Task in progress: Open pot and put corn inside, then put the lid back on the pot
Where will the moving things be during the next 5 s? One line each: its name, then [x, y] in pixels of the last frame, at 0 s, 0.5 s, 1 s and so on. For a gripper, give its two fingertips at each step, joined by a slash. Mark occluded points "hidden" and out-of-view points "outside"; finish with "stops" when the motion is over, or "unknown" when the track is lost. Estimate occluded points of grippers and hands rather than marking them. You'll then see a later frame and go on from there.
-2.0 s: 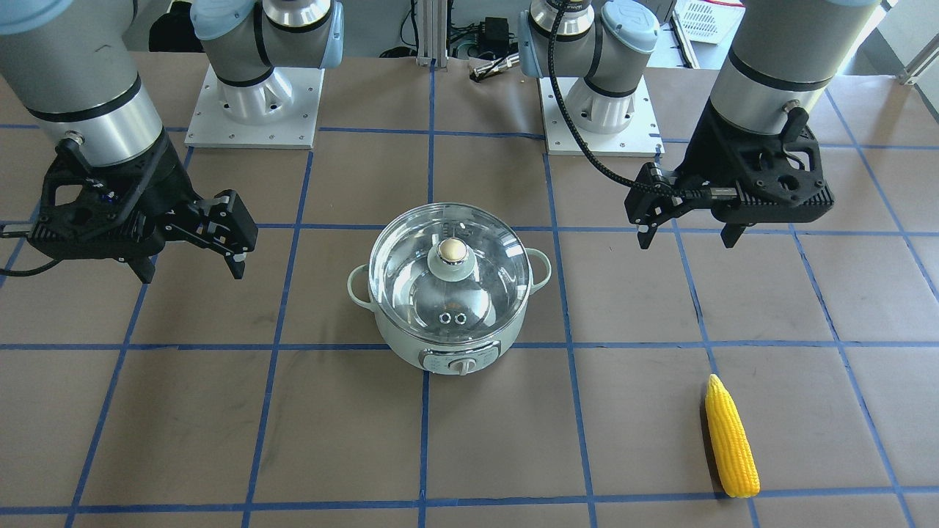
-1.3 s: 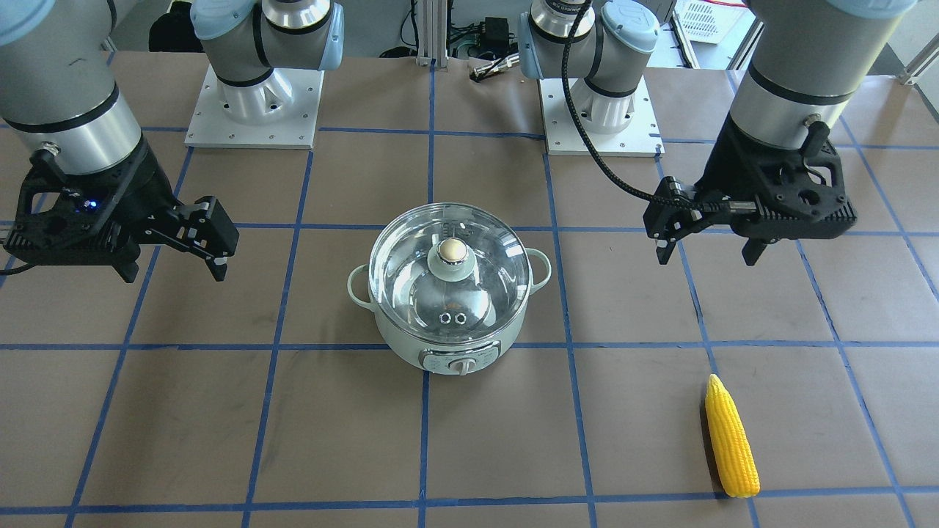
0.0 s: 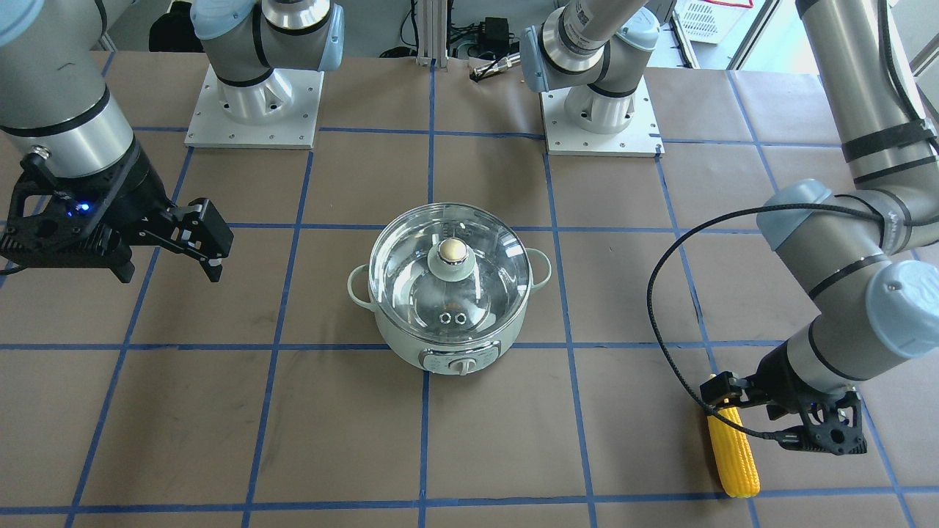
yellow corn cob: [731, 437] [731, 437] [729, 437] [727, 435] [743, 411] [758, 386] [750, 350] [711, 306] [696, 304] [682, 303] [676, 302]
robot's left gripper: [757, 418]/[701, 414] [746, 425]/[692, 420] [747, 431]/[694, 425] [737, 437]/[698, 432] [733, 436]/[709, 434] [757, 412]/[732, 411] [751, 337]/[730, 341] [692, 291]/[671, 297] [674, 293]/[652, 298] stops

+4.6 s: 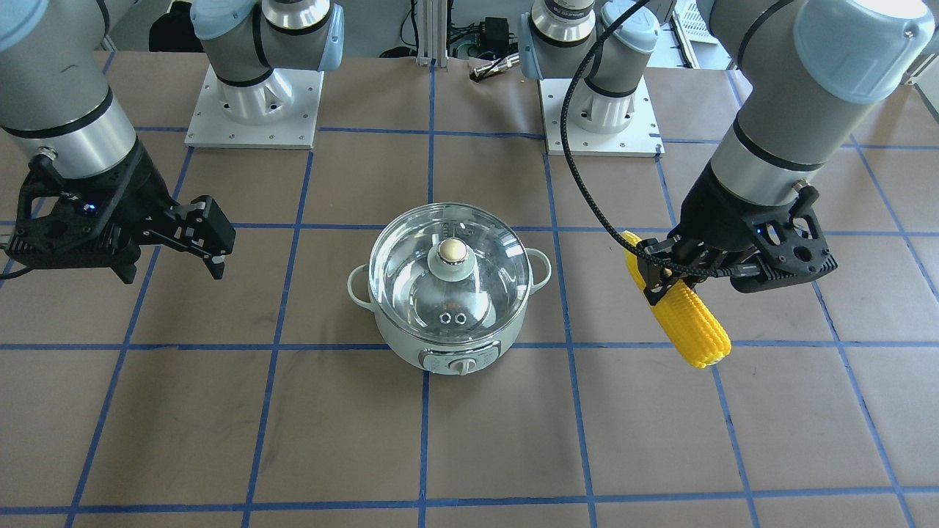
robot's right gripper: [214, 276]/[131, 278] [215, 276]/[132, 278] [215, 275]/[133, 277] [216, 275]/[133, 277] [216, 275]/[134, 277] [215, 270]/[131, 272] [213, 271]/[130, 272] [210, 271]/[126, 272] [211, 270]/[127, 271] [226, 268]/[144, 266] [323, 261]/[248, 258]

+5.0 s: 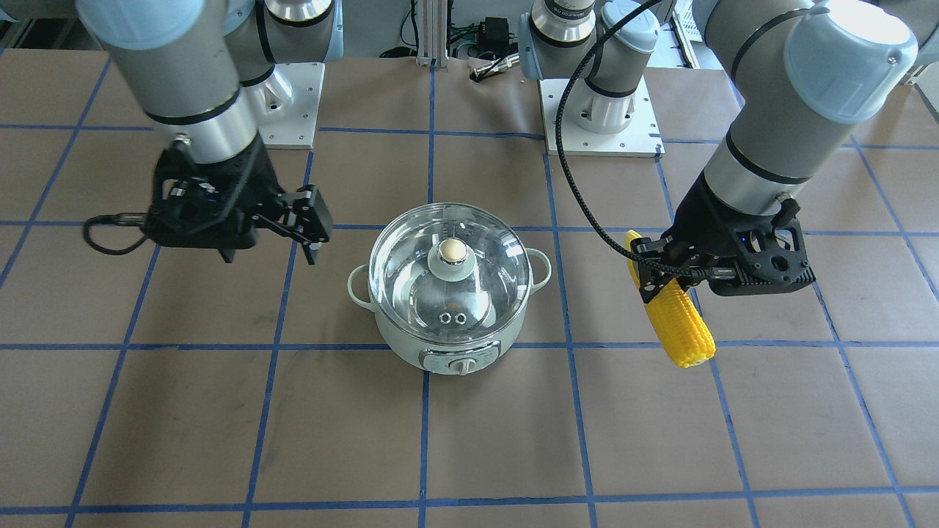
yellow corn cob: [672, 301] [671, 301] [671, 301] [669, 300] [666, 300] [663, 299] [627, 292] [573, 280] [519, 269] [472, 268] [450, 276]
glass pot lid with knob: [449, 271] [449, 271] [449, 271] [445, 271] [432, 268] [419, 266] [348, 264] [245, 261] [142, 258] [112, 254] [113, 252]
robot's left gripper: [668, 296]/[645, 298] [669, 297]/[646, 298] [666, 296]/[644, 298] [666, 296]/[644, 297] [666, 296]/[644, 297] [662, 295]/[640, 296] [645, 290]/[624, 293] [574, 273]/[553, 277] [503, 260]/[482, 261] [459, 258]/[440, 258] [456, 262]/[435, 262]
robot's right gripper: [323, 261]/[248, 258] [446, 260]/[381, 258] [482, 255]/[421, 254] [479, 260]/[423, 259] [467, 263]/[435, 263] [460, 256]/[426, 255] [346, 246]/[307, 247] [179, 245]/[135, 249] [121, 234]/[75, 238] stops

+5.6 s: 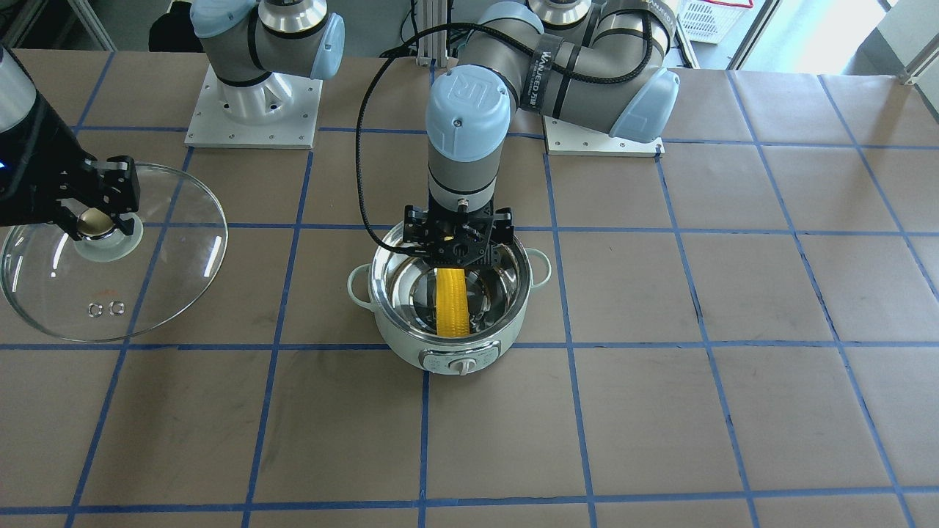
glass pot lid with knob: [114, 252] [128, 251] [142, 250] [163, 250] [263, 257] [363, 265] [449, 271] stops
robot's left gripper: [495, 254]/[437, 253] [569, 269]/[503, 266] [608, 274]/[539, 269] [618, 266]/[547, 261] [706, 277]/[635, 278] [769, 295]/[696, 290] [773, 301]/[700, 295] [779, 307]/[705, 303] stops
robot's right gripper: [124, 229]/[79, 233] [125, 229]/[80, 232] [134, 228]/[89, 230] [230, 234]/[189, 233] [345, 252]/[307, 249] [434, 259]/[400, 255] [468, 262]/[435, 256] [468, 262]/[436, 257] [466, 263]/[435, 257] [466, 265]/[434, 259] [476, 264]/[423, 254]

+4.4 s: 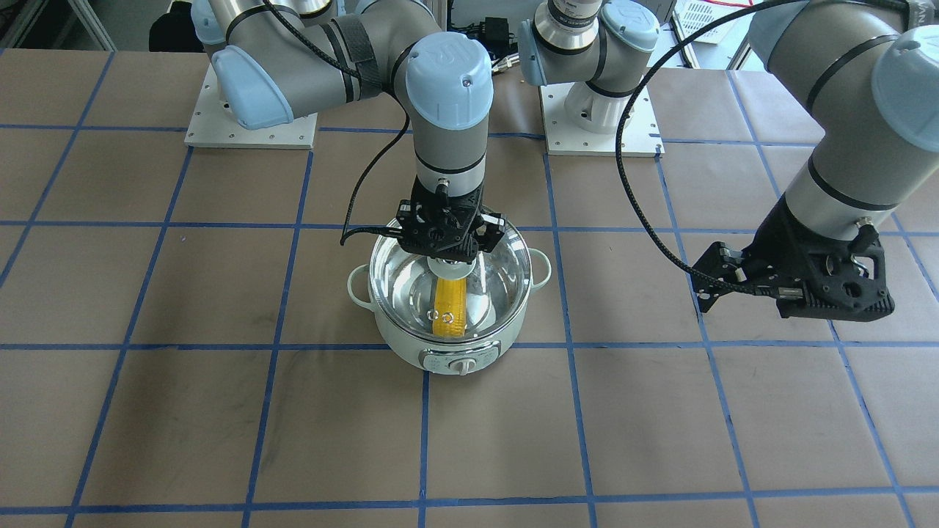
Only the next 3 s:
robot's right gripper: [466, 264]/[435, 258] [470, 265]/[429, 257] [480, 263]/[420, 252] [440, 274]/[374, 269] [271, 241]/[188, 243] [240, 203]/[156, 204] [247, 202]/[163, 203]

